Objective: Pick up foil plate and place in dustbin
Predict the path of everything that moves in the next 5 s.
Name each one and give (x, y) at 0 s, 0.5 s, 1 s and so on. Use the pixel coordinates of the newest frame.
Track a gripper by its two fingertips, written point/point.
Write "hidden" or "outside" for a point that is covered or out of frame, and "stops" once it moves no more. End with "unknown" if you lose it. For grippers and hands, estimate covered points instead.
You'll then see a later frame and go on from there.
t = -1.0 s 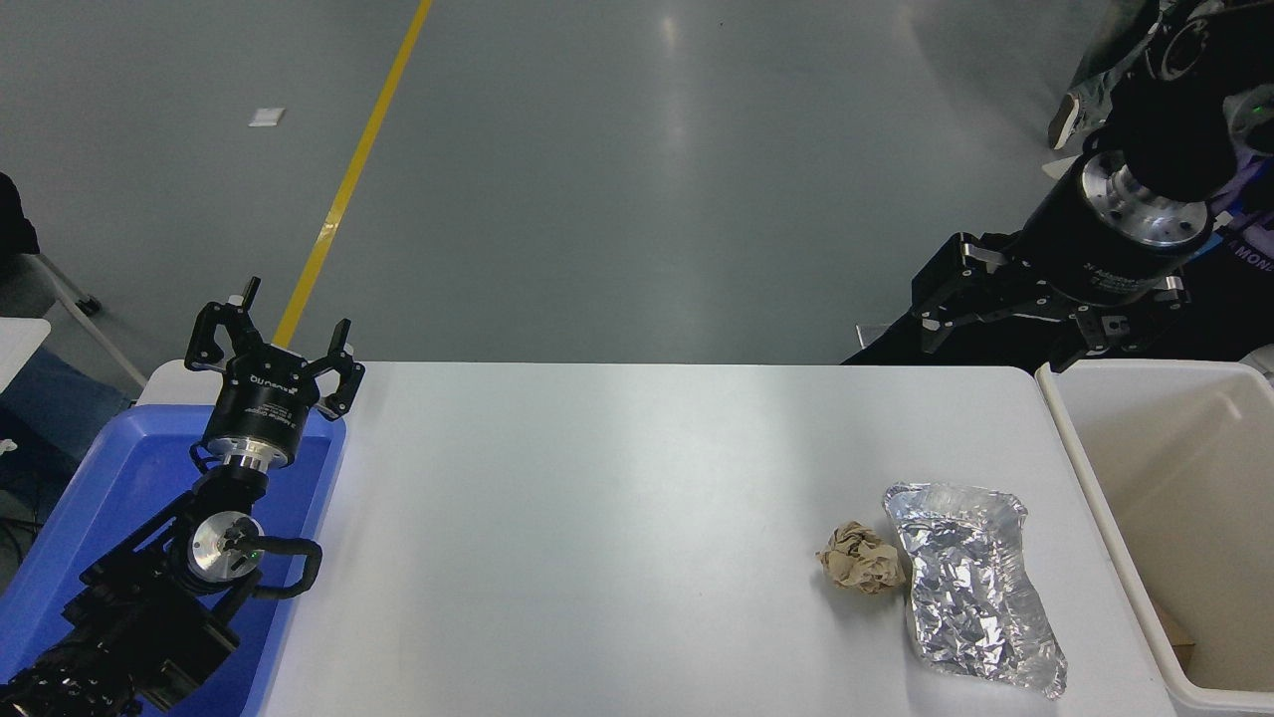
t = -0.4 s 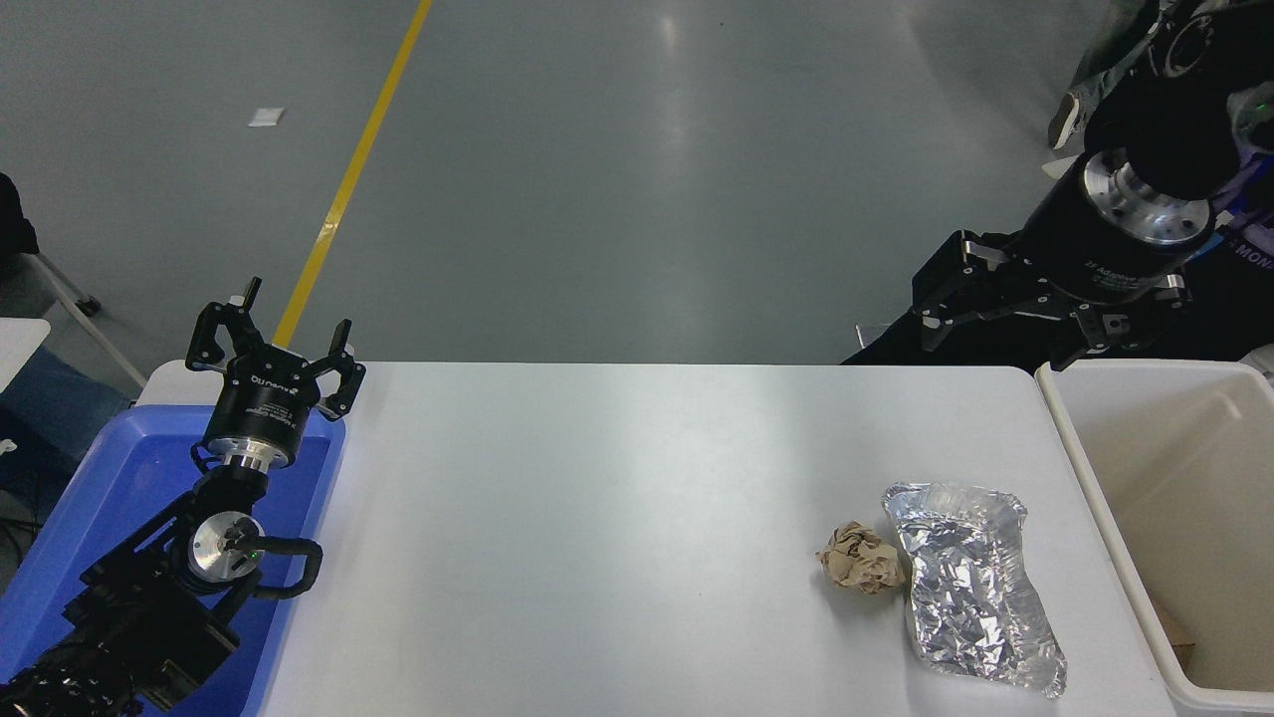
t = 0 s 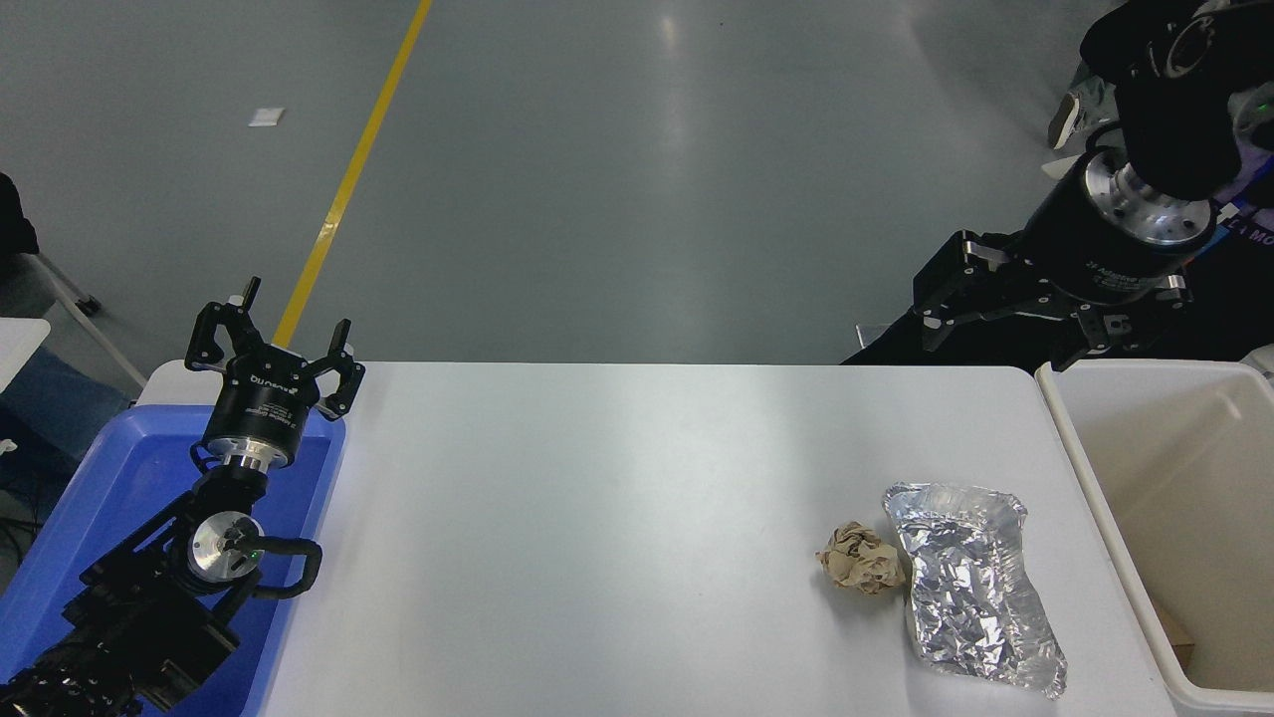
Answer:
crumpled foil plate: (971, 586) (971, 586) (971, 586) (971, 586) (971, 586) (971, 586) (975, 586) (977, 584) (983, 582) (981, 584) (1000, 519)
robot's right gripper: (944, 343)/(1062, 362) (955, 348)/(1074, 367) (1003, 445)/(1117, 451) (1003, 538)/(1100, 542) (1006, 571)/(1090, 579) (1007, 591)/(1079, 595) (1016, 595)/(1044, 598) (1026, 598)/(1031, 598) (1030, 606)/(1030, 606) (1035, 613)/(1035, 613) (1055, 576)/(1055, 576)

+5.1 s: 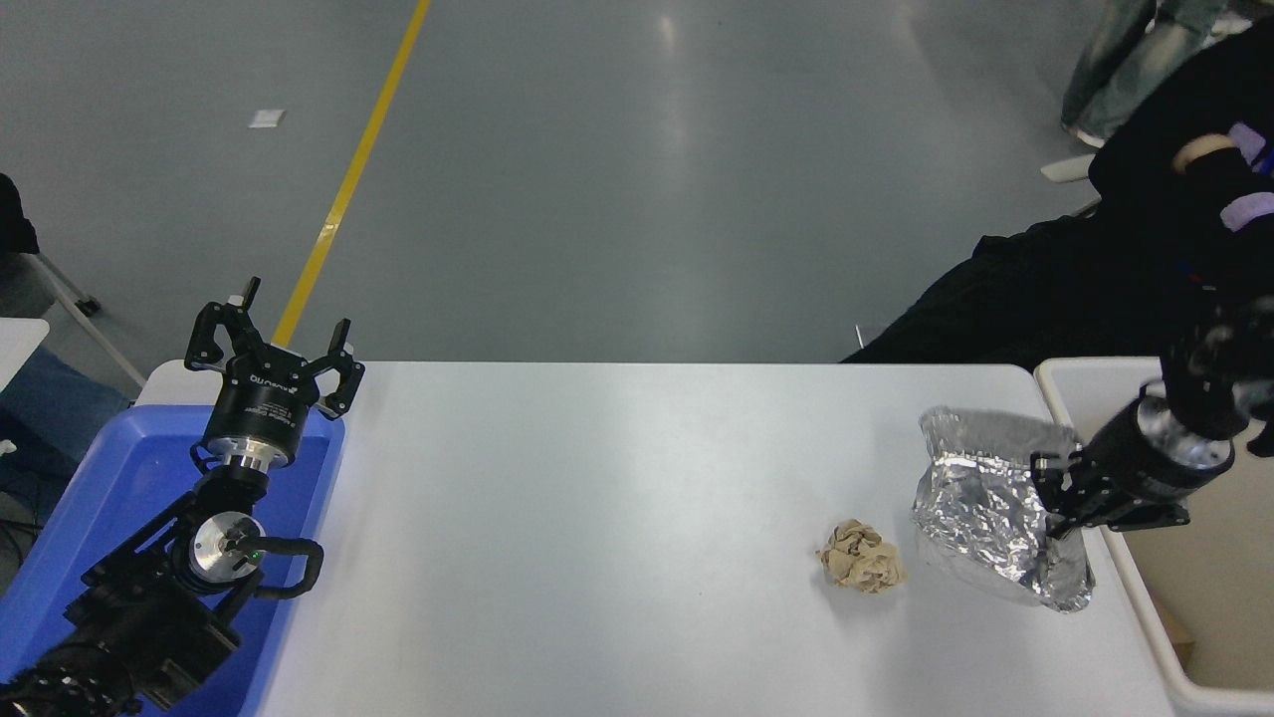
crumpled foil plate: (1003, 506) (1054, 246) (1111, 206) (1234, 342) (1266, 458) (1246, 482) (1246, 490) (1141, 603) hidden hidden hidden
robot's right gripper: (1063, 530)/(1063, 530) (1122, 281)/(1122, 281) (1170, 243)/(1170, 243) outside outside outside outside outside outside (1264, 505)/outside (1133, 504)/(1242, 559)

